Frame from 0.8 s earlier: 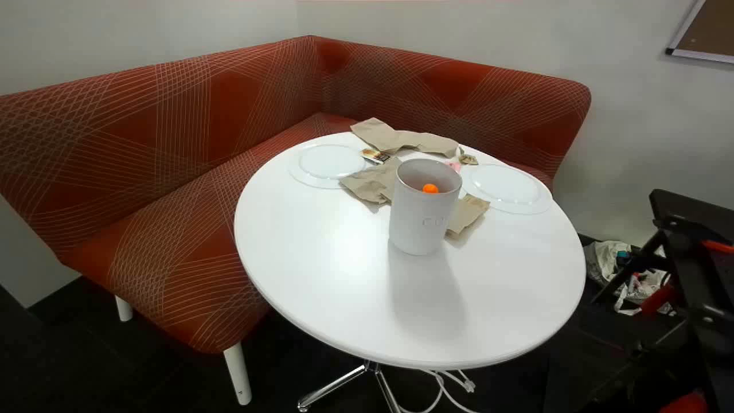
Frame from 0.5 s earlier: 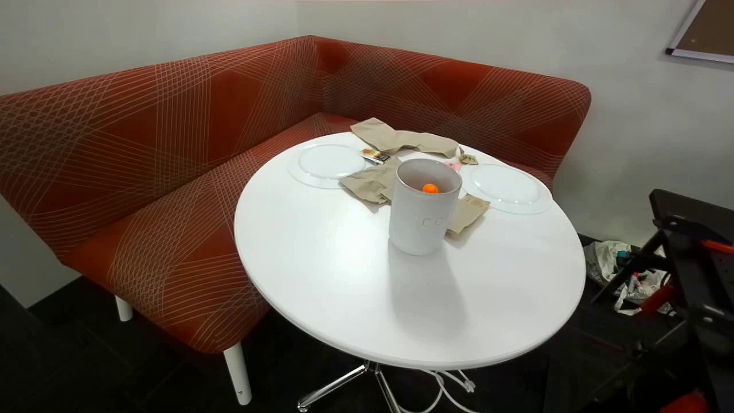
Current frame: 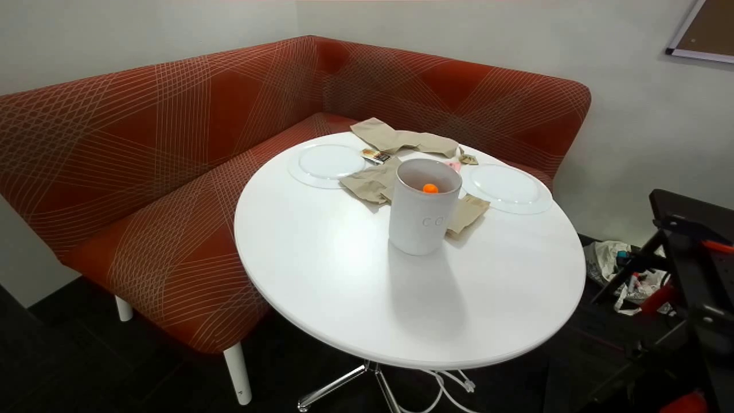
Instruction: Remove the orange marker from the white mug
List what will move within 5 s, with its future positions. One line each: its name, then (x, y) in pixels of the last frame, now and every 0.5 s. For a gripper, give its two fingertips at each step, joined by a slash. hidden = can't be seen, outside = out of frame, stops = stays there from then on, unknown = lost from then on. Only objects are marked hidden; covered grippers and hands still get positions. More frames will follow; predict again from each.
gripper: outside outside (583, 31)/(541, 4) (525, 94)/(460, 81) (498, 126)/(432, 120) (473, 149)/(429, 146) (462, 171)/(425, 171) (448, 181)/(419, 182) (436, 188)/(409, 189) (432, 191)/(406, 192) (430, 197)/(408, 198)

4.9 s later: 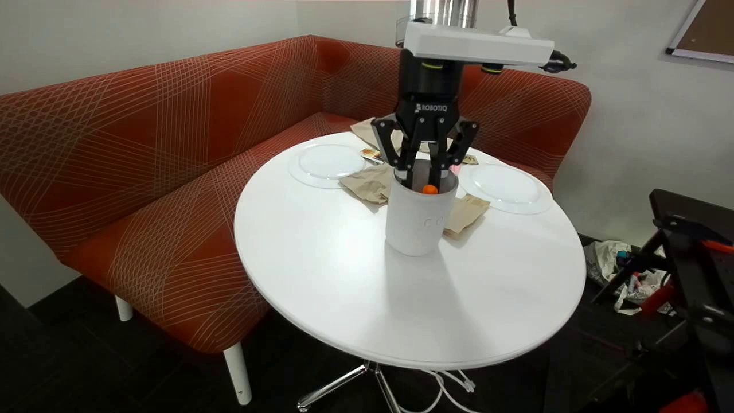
orange marker: (415, 215) (413, 214) (419, 193) (450, 143) (463, 86) (459, 34) (393, 39) (325, 72) (295, 128) (289, 181) (290, 209)
gripper: (431, 195)/(407, 196) (424, 198)/(413, 199) (430, 177)/(418, 177) (460, 127)/(447, 126) (508, 57)/(494, 55) (473, 12)/(460, 10) (405, 18)/(394, 17) (333, 62)/(322, 62) (296, 120)/(285, 121) (295, 181)/(285, 184) (300, 194)/(288, 197)

